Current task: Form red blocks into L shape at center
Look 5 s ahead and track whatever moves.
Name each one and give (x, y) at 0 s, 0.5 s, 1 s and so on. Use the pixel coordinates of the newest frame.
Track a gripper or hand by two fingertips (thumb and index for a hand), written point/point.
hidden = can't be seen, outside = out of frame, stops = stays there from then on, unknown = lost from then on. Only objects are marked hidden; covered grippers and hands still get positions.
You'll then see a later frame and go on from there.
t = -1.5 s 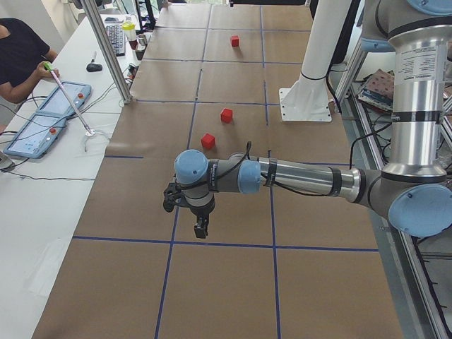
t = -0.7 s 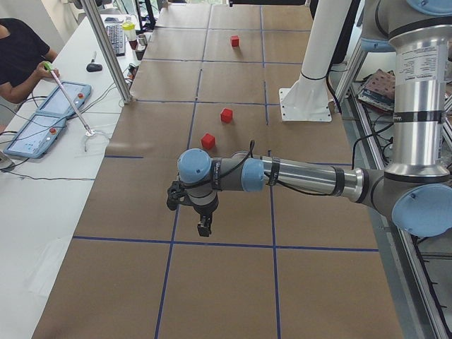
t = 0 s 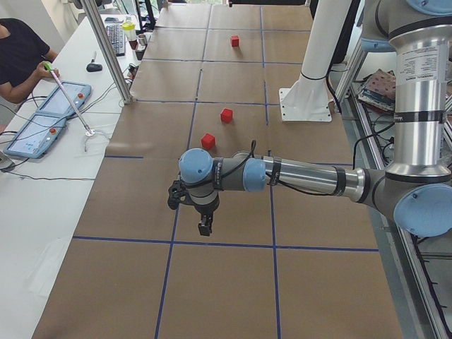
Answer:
robot's right gripper: (231, 8)/(230, 3) (230, 8)/(229, 4) (231, 9)/(228, 5) (233, 16)/(229, 12) (235, 23)/(230, 19) (235, 32)/(230, 29) (232, 40)/(228, 35) (233, 41)/(229, 35) (235, 44)/(231, 38) stops

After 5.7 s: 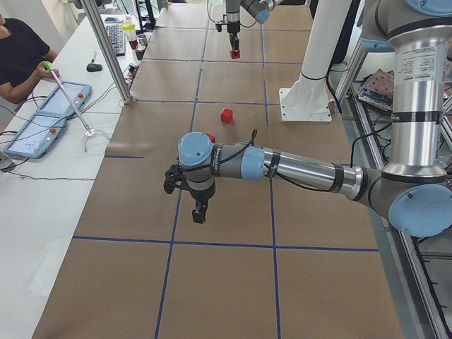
red block: (234, 53) (237, 70) (240, 87) (239, 93) (239, 98) (241, 100) (241, 100) (241, 100) (242, 100) (242, 100) hidden
robot's left gripper: (203, 220)/(209, 196) (200, 217)/(208, 194) (199, 201)/(208, 181) (199, 177)/(208, 159) (200, 174)/(208, 156) (200, 174)/(209, 156) (200, 175)/(209, 157) (201, 174)/(209, 156) (201, 169)/(209, 151) (208, 147)/(216, 131) (213, 130)/(222, 116)
robot's right gripper: (235, 56)/(233, 53) (238, 75)/(236, 71) (239, 92)/(238, 87) (236, 100)/(236, 95) (238, 103)/(238, 97) (239, 104)/(239, 98) (238, 104)/(239, 98) (239, 104)/(240, 98) (239, 103)/(239, 93) (235, 87)/(236, 79) (230, 74)/(231, 67)

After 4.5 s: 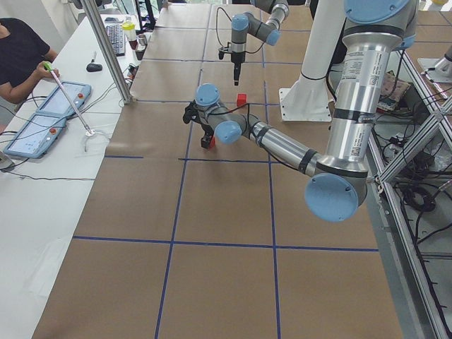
red block: hidden (226, 115) (226, 115) (226, 115) (226, 115) (226, 115) (226, 112) (225, 106) (225, 102) (228, 102) (231, 101)
robot's left gripper: (208, 147)/(216, 130) (213, 129)/(223, 116) (219, 117)/(228, 106) (221, 116)/(229, 105) (221, 119)/(228, 109) (223, 118)/(230, 108) (222, 119)/(228, 110) (222, 112)/(225, 106) (222, 106)/(224, 99) (228, 103)/(228, 96) (230, 104)/(230, 97)
robot's right gripper: (235, 86)/(236, 78) (230, 73)/(231, 67) (228, 67)/(230, 61) (230, 63)/(231, 56) (230, 63)/(231, 56) (230, 63)/(231, 56) (230, 63)/(231, 56) (231, 60)/(232, 54) (230, 56)/(232, 49) stops

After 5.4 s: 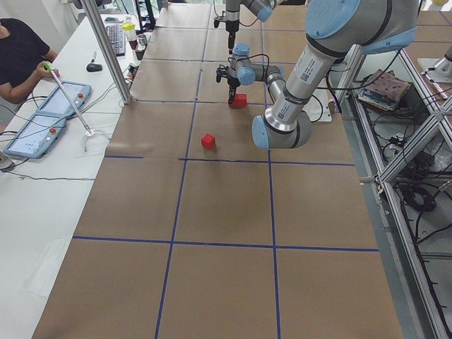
robot's left gripper: (230, 104)/(230, 98) (230, 104)/(230, 98) (230, 105)/(230, 98) (230, 105)/(231, 99) (230, 104)/(231, 94) (224, 101)/(225, 90) (205, 112)/(210, 102) (192, 128)/(201, 118) (193, 136)/(203, 126) (198, 138)/(208, 127) (200, 141)/(210, 129)

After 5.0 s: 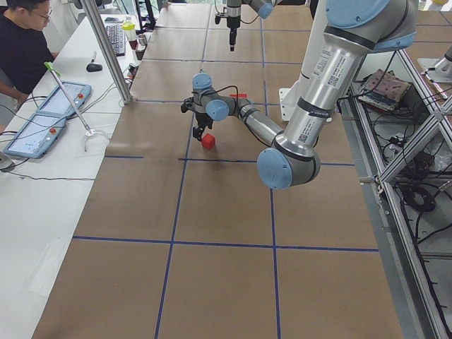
red block: (208, 141) (208, 141) (208, 140) (208, 137) (208, 134) (219, 122) (228, 113) (236, 105) (235, 106) stops
hand on the right: outside outside outside outside (26, 34)/(21, 37) (9, 17)/(6, 14) outside outside outside outside outside
robot's left gripper: (200, 141)/(210, 130) (202, 142)/(212, 131) (203, 145)/(213, 134) (204, 146)/(212, 137) (206, 139)/(210, 132) (218, 128)/(217, 120) (236, 117)/(229, 112) (241, 109)/(232, 107) (240, 108)/(231, 106) (239, 110)/(230, 109) (237, 111)/(228, 110)

